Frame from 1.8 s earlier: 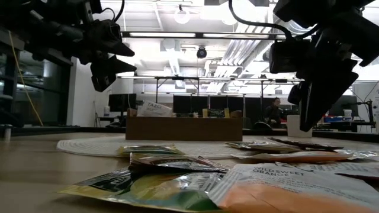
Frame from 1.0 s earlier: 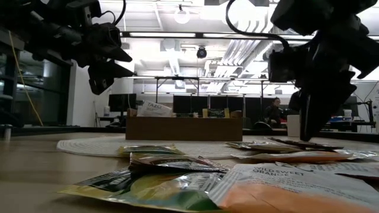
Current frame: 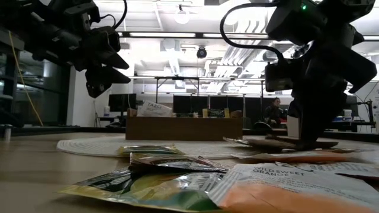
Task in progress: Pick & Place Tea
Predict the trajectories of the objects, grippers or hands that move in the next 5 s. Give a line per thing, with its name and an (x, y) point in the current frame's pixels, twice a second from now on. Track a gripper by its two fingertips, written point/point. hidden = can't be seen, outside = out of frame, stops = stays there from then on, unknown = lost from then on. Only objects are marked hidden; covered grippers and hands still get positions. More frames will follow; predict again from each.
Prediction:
brown foil tea packet: (302, 143) (300, 142) (300, 144) (301, 145) (293, 147) (280, 145) (275, 143) (275, 143) (271, 143) (261, 144) (253, 145)
brown foil tea packet: (266, 144) (265, 144) (264, 145) (263, 146) (253, 144) (239, 147) (236, 150) (236, 150) (234, 149) (228, 148) (224, 147)
orange and white tea packet: (295, 157) (295, 157) (295, 157) (295, 157) (287, 156) (275, 156) (270, 156) stops
green and yellow tea packet: (150, 151) (150, 151) (150, 151) (150, 151) (144, 151) (136, 150) stops
robot's left gripper: (130, 73)/(129, 59) (130, 73)/(128, 59) (129, 72)/(128, 59) (128, 71)/(127, 57) (134, 57)/(133, 41) (143, 57)/(142, 39) (167, 42)/(168, 24) (181, 59)/(183, 41) (181, 62)/(185, 45) (180, 62)/(184, 44) (187, 62)/(193, 42)
robot's right gripper: (308, 159)/(308, 159) (300, 151)/(300, 151) (288, 111)/(288, 111) (294, 125)/(294, 126) (289, 160)/(289, 160) (270, 137)/(270, 137) (293, 133)/(293, 133) (293, 143)/(293, 143) (286, 141)/(286, 141) (282, 155)/(282, 155) (278, 155)/(278, 155)

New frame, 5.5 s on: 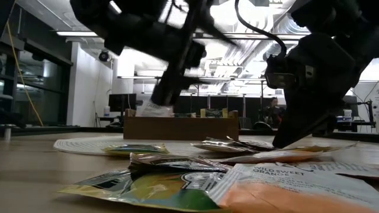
brown foil tea packet: (252, 145) (252, 145) (253, 145) (251, 142) (249, 139) (250, 139) (252, 139) (255, 140) (258, 141) (258, 135) (244, 112)
brown foil tea packet: (224, 147) (225, 147) (229, 148) (235, 145) (240, 140) (240, 139) (239, 139) (238, 143) (237, 147) stops
robot's left gripper: (228, 77)/(244, 39) (216, 116)/(244, 79) (218, 119)/(245, 85) (239, 128)/(268, 94) (236, 128)/(266, 97) (240, 123)/(259, 103) (238, 123)/(255, 105) (240, 119)/(252, 106) (242, 116)/(243, 115) (239, 119)/(239, 119) (243, 78)/(243, 78)
robot's right gripper: (278, 154)/(278, 154) (277, 154)/(277, 154) (274, 152)/(274, 152) (271, 149)/(271, 149) (270, 149)/(270, 149) (271, 149)/(271, 149) (271, 149)/(271, 149) (272, 149)/(272, 149) (271, 149)/(271, 149) (269, 134)/(269, 134) (263, 54)/(263, 54)

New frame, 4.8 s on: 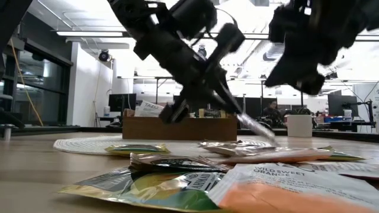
brown foil tea packet: (257, 128) (219, 80) (185, 48) (175, 47) (172, 73) (177, 87) (182, 101) (179, 106) (172, 106) (173, 106) hidden
robot's left gripper: (242, 100)/(242, 100) (214, 42)/(214, 42) (171, 33)/(171, 33) (168, 33)/(168, 33) (166, 58)/(166, 58) (172, 79)/(172, 79) (178, 88)/(178, 88) (174, 92)/(174, 92) (167, 92)/(167, 92) stops
robot's right gripper: (264, 83)/(264, 83) (265, 20)/(265, 20) (267, 24)/(267, 24) (264, 30)/(264, 30) (265, 33)/(265, 33) (265, 33)/(265, 33) (266, 36)/(266, 36) stops

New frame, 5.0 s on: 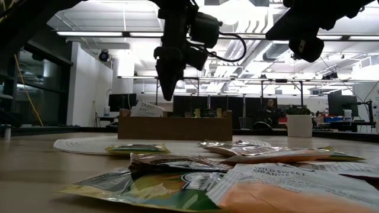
robot's left gripper: (168, 93)/(166, 92) (176, 79)/(176, 77) (190, 45)/(194, 36) (204, 21)/(211, 7) (230, 36)/(247, 20) (213, 94)/(228, 86) (217, 42)/(228, 19) (219, 69)/(232, 50) (233, 83)/(246, 72) (224, 106)/(236, 100) (222, 124)/(234, 120)
robot's right gripper: (266, 37)/(266, 37) (266, 37)/(266, 37) (273, 51)/(273, 51) (277, 53)/(277, 53) (280, 52)/(280, 52) (303, 64)/(303, 64) (314, 59)/(314, 59) (307, 57)/(307, 57) (302, 55)/(302, 55) (301, 55)/(301, 55) (299, 54)/(299, 54)

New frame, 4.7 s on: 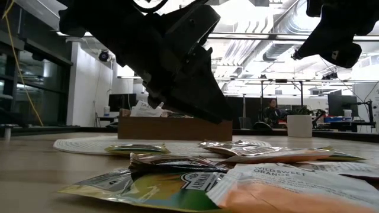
brown foil tea packet: (238, 150) (236, 149) (233, 148) (233, 148) (233, 148) (233, 148) (233, 147) (232, 146) (230, 145) (221, 121) (209, 88)
robot's left gripper: (223, 108)/(235, 102) (216, 132)/(227, 129) (207, 141)/(218, 141) (206, 142)/(217, 142) (207, 142)/(217, 142) (207, 142)/(217, 142) (207, 142)/(218, 142) (207, 142)/(218, 142) (208, 113)/(216, 109) (178, 46)/(182, 35) (140, 39)/(139, 29)
robot's right gripper: (299, 55)/(299, 55) (299, 54)/(299, 54) (291, 63)/(292, 63) (254, 105)/(264, 124) (248, 121)/(261, 141) (249, 132)/(263, 152) (245, 136)/(256, 153) (252, 145)/(253, 146) (251, 143)/(251, 143) (246, 130)/(246, 130) (233, 57)/(233, 57)

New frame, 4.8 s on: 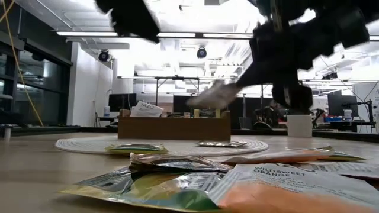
brown foil tea packet: (214, 96) (200, 75) (186, 54) (177, 54) (177, 87) (176, 106) hidden hidden hidden hidden hidden
robot's left gripper: (158, 32)/(158, 22) (124, 35)/(122, 22) (104, 27)/(99, 11) (90, 22)/(83, 5) (86, 29)/(78, 12) (86, 29)/(78, 12) (86, 30)/(78, 12) (85, 29)/(77, 11) (83, 36)/(76, 18) (78, 54)/(72, 38) (79, 73)/(75, 57)
robot's right gripper: (235, 83)/(235, 83) (227, 28)/(227, 28) (203, 11)/(203, 11) (185, 60)/(185, 60) (184, 89)/(184, 89) (183, 99)/(183, 99) (183, 99)/(183, 99) (185, 99)/(186, 101) (179, 79)/(179, 79) (166, 58)/(166, 58) (158, 78)/(158, 78)

